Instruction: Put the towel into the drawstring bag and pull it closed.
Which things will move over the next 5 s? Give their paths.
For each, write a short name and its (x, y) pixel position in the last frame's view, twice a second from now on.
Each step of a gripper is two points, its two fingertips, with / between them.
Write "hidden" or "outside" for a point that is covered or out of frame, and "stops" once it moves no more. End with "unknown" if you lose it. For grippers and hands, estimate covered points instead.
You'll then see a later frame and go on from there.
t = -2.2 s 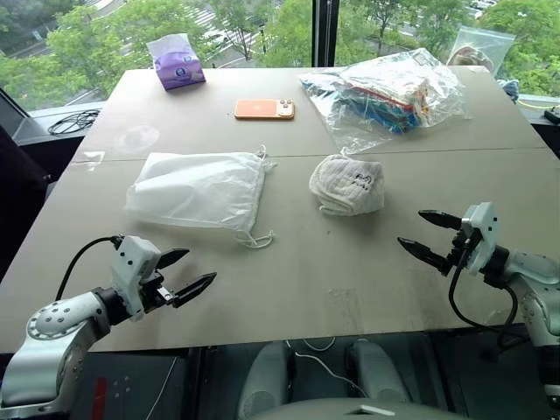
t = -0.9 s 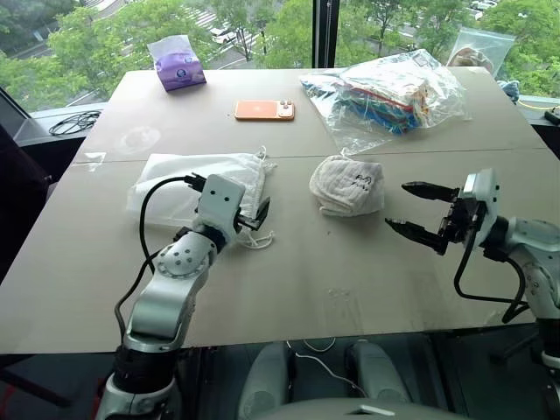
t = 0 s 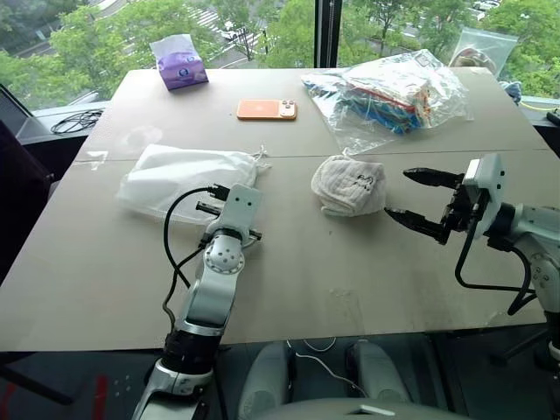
white drawstring bag: (190, 186) (191, 185) (192, 184) (193, 184) (188, 183) (183, 181) (171, 180) (167, 172) (187, 157) (204, 145) (221, 135)
folded beige towel: (347, 186) (347, 186) (347, 186) (347, 186) (347, 186) (347, 186) (347, 186) (347, 186) (347, 186) (356, 197) (359, 200)
left gripper: (222, 190)/(255, 201) (227, 193)/(250, 201) (233, 197)/(247, 202) (238, 200)/(244, 203) (233, 200)/(239, 203) (228, 200)/(235, 202) (207, 197)/(225, 202) (195, 183)/(211, 188) (199, 152)/(203, 154) (200, 133)/(204, 135) (207, 116)/(210, 119)
right gripper: (403, 172)/(383, 208) (401, 172)/(382, 208) (399, 171)/(380, 207) (396, 178)/(379, 214) (394, 181)/(378, 218) (392, 185)/(378, 222) (392, 186)/(377, 224) (385, 178)/(368, 213) (365, 163)/(344, 192) (361, 193)/(351, 207) (362, 201)/(357, 207)

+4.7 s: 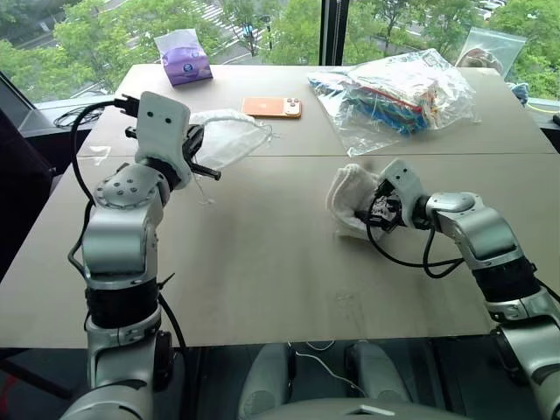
white drawstring bag: (210, 140) (228, 132) (241, 133) (259, 134) (278, 135) (306, 123) (306, 121) (318, 125) (312, 148) stops
folded beige towel: (360, 201) (359, 199) (347, 204) (327, 196) (308, 188) (331, 156) (338, 145) (338, 141) (321, 157) stops
left gripper: (200, 125)/(204, 128) (211, 109)/(213, 113) (223, 114)/(226, 116) (257, 146)/(259, 148) (291, 177)/(293, 180) (311, 159)/(312, 162) (334, 157)/(336, 160) (343, 141)/(345, 144) (315, 115)/(317, 118) (315, 119)/(316, 121) (315, 122)/(316, 125)
right gripper: (360, 206)/(353, 213) (364, 198)/(360, 204) (354, 203)/(351, 207) (334, 195)/(331, 199) (314, 187)/(312, 191) (340, 147)/(338, 150) (352, 148)/(348, 152) (354, 143)/(345, 163) (313, 135)/(321, 172) (320, 154)/(322, 180) (327, 173)/(324, 188)

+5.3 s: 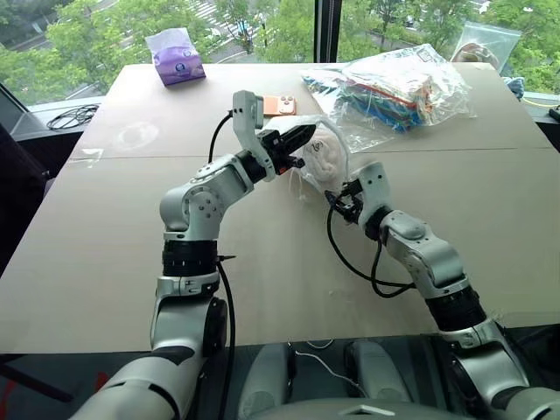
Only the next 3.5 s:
white drawstring bag: (311, 151) (312, 154) (315, 155) (316, 150) (318, 149) (324, 144) (327, 138) (324, 146)
folded beige towel: (320, 158) (317, 163) (317, 165) (322, 161) (322, 157) (325, 149) (328, 142) (325, 150)
left gripper: (315, 124)/(316, 127) (315, 119)/(317, 121) (278, 151)/(287, 156) (253, 200)/(269, 209) (287, 184)/(295, 192) (223, 167)/(227, 169) (152, 155)/(157, 156) (147, 151)/(151, 153)
right gripper: (331, 185)/(325, 192) (339, 163)/(335, 167) (360, 136)/(357, 140) (385, 116)/(381, 120) (395, 108)/(391, 111) (435, 112)/(430, 115) (475, 120)/(469, 122) (481, 122)/(475, 124)

